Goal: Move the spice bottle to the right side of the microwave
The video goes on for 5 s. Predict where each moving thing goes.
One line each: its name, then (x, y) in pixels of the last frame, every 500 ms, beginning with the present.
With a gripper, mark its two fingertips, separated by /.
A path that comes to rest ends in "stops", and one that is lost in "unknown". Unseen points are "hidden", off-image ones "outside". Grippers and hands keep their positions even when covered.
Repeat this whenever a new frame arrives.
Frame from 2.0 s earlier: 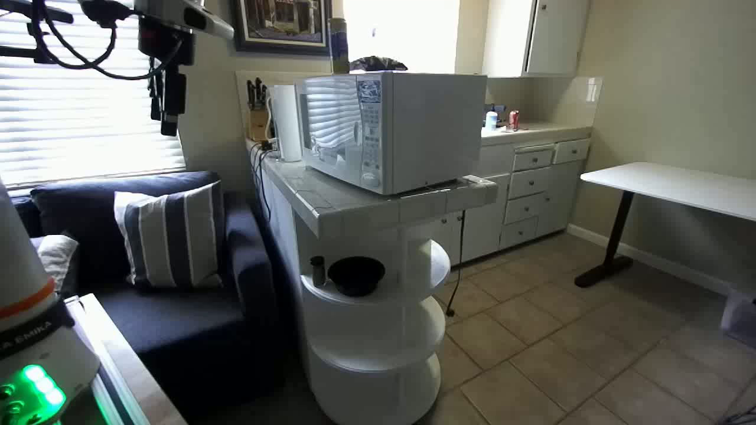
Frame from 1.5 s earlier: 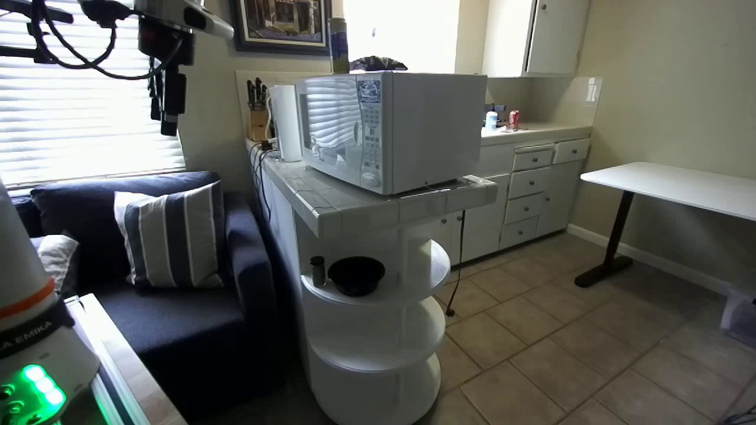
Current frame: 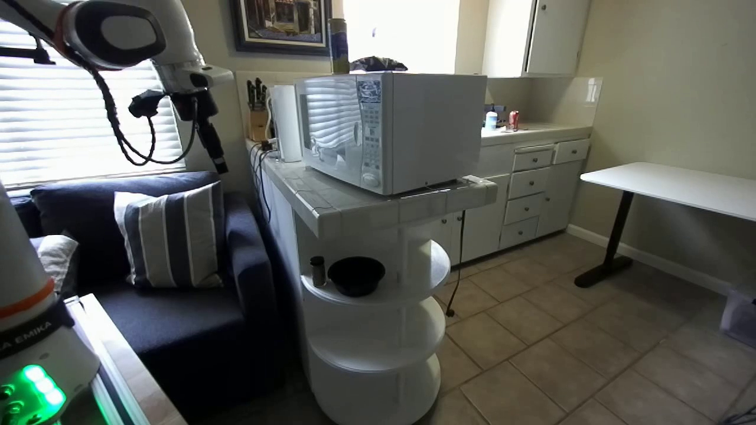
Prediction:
gripper: (226, 173)/(220, 163) (250, 204)/(246, 195) (265, 234)/(261, 226) (265, 234)/(261, 227) (267, 236)/(261, 229) (274, 240)/(268, 235) (282, 270)/(275, 264) (292, 287)/(283, 278) (293, 286)/(284, 277) (305, 275)/(296, 266) (317, 273)/(308, 263)

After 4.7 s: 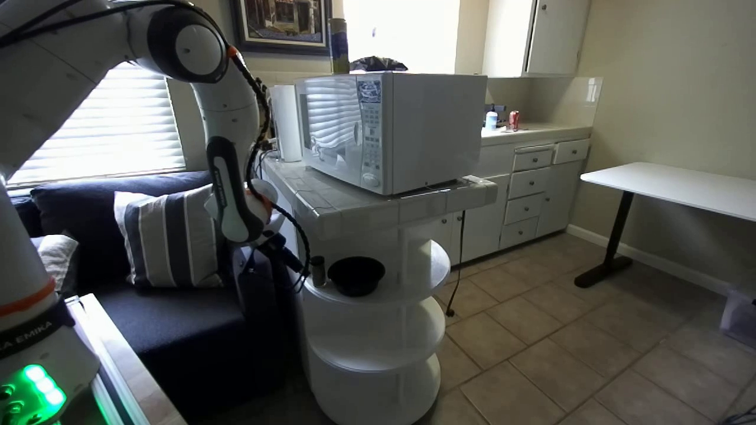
spice bottle with black cap: (318, 270) (318, 270) (318, 270) (307, 270) (277, 269) (246, 256) (225, 211) (221, 167) (226, 152) (230, 137) (247, 143)
gripper: (309, 273)/(300, 264) (319, 274)/(311, 264) (325, 273)/(321, 267) (319, 276)/(315, 270) (289, 279)/(286, 273) (254, 262)/(250, 256) (231, 213)/(225, 209) (225, 153)/(218, 151) (225, 144)/(218, 142) (234, 136)/(227, 135) (252, 144)/(247, 143)

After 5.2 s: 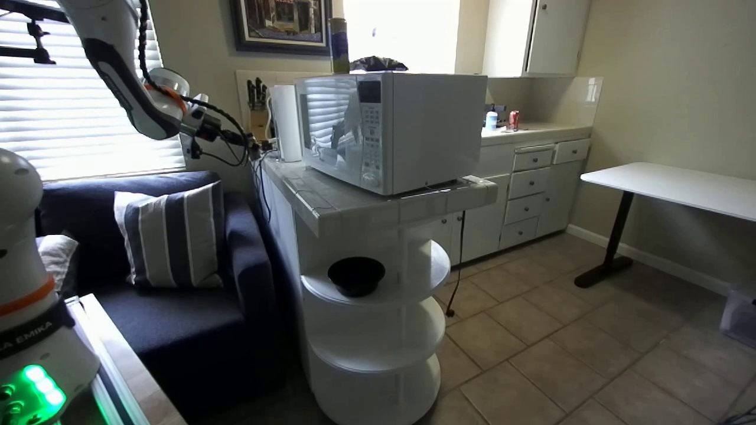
spice bottle with black cap: (254, 146) (268, 146) (283, 143) (288, 146) (290, 149) stops
gripper: (258, 147)/(253, 146) (273, 147)/(269, 145) (287, 143)/(284, 141) (292, 147)/(288, 145) (297, 150)/(293, 149) (297, 152)/(291, 150) (291, 148)/(283, 146) (273, 151)/(265, 151) (252, 140)/(237, 141) (253, 130)/(233, 134) (262, 120)/(237, 123)

